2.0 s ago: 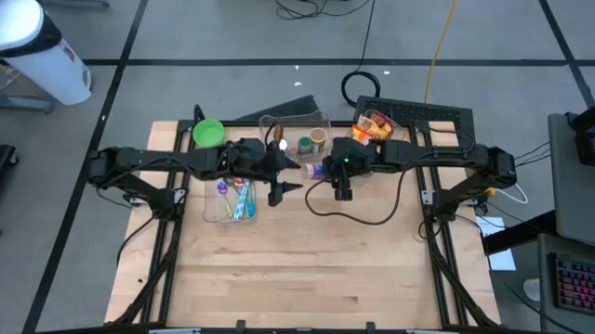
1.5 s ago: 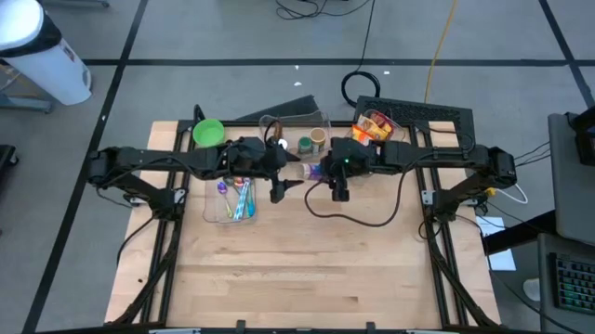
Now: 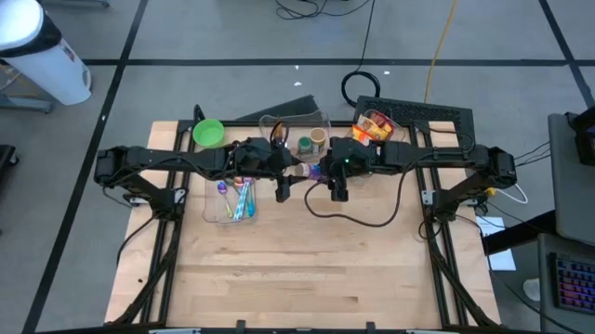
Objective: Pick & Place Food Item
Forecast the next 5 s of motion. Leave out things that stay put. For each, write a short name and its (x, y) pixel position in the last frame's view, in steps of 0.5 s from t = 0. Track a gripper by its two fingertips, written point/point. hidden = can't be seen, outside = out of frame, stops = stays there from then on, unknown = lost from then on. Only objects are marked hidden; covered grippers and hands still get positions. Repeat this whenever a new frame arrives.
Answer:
spice bottle with purple label and black cap: (316, 170) (315, 164) (303, 137) (308, 144) (311, 146) (309, 142) (307, 141) (307, 145) stops
robot's left gripper: (306, 165)/(308, 178) (303, 158)/(305, 171) (290, 131)/(290, 142) (293, 137)/(293, 149) (298, 138)/(298, 150) (298, 138)/(298, 150) (298, 135)/(297, 147) (297, 140)/(297, 152) (296, 144)/(296, 156) stops
robot's right gripper: (318, 181)/(318, 166) (326, 173)/(327, 156) (333, 149)/(338, 135) (338, 149)/(335, 146) (338, 146)/(332, 145) (331, 146)/(324, 145) (333, 142)/(324, 140) (327, 147)/(320, 146) (321, 152)/(316, 151) stops

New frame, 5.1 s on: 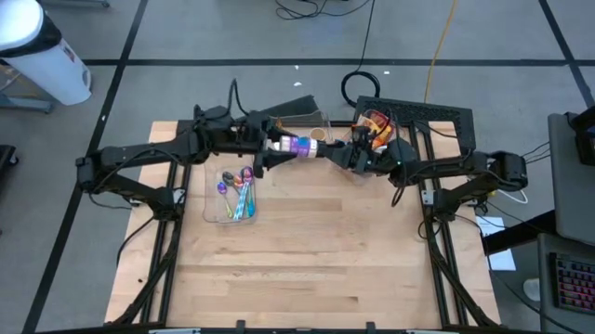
spice bottle with purple label and black cap: (303, 146) (292, 140) (295, 118) (289, 112) (298, 113) (312, 115) (317, 123) stops
robot's left gripper: (298, 138)/(297, 155) (279, 111)/(277, 129) (243, 85)/(243, 102) (248, 92)/(247, 108) (250, 98)/(249, 114) (251, 101)/(251, 117) (252, 105)/(252, 120) (259, 108)/(259, 122) (261, 109)/(262, 122) (261, 109)/(262, 122) (230, 93)/(231, 107)
robot's right gripper: (319, 152)/(314, 149) (306, 143)/(304, 139) (308, 119)/(312, 113) (295, 110)/(300, 103) (296, 112)/(301, 104) (314, 112)/(321, 104) (318, 121)/(324, 114) (319, 129)/(326, 122) (318, 128)/(324, 121) (316, 127)/(324, 118) (314, 98)/(321, 89)

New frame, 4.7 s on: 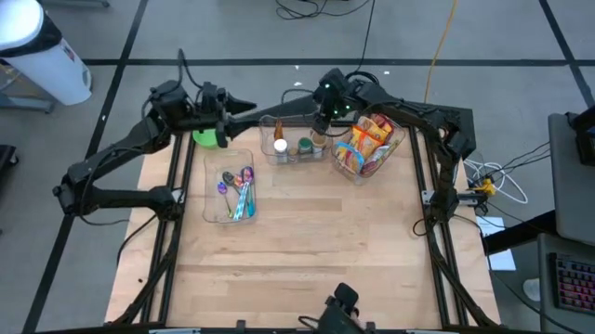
robot's left gripper: (258, 106)/(259, 121) (208, 97)/(210, 107) (177, 114)/(179, 117) (209, 124)/(211, 127) (216, 127)/(218, 130) (221, 136)/(223, 138) (221, 133)/(223, 136) (226, 142)/(229, 145) (227, 144)/(229, 146) (226, 144)/(229, 147) (215, 149)/(216, 153)
robot's right gripper: (313, 122)/(321, 113) (325, 86)/(330, 80) (362, 99)/(362, 99) (366, 134)/(366, 134) (380, 144)/(380, 144) (382, 151)/(382, 151) (383, 147)/(383, 147) stops

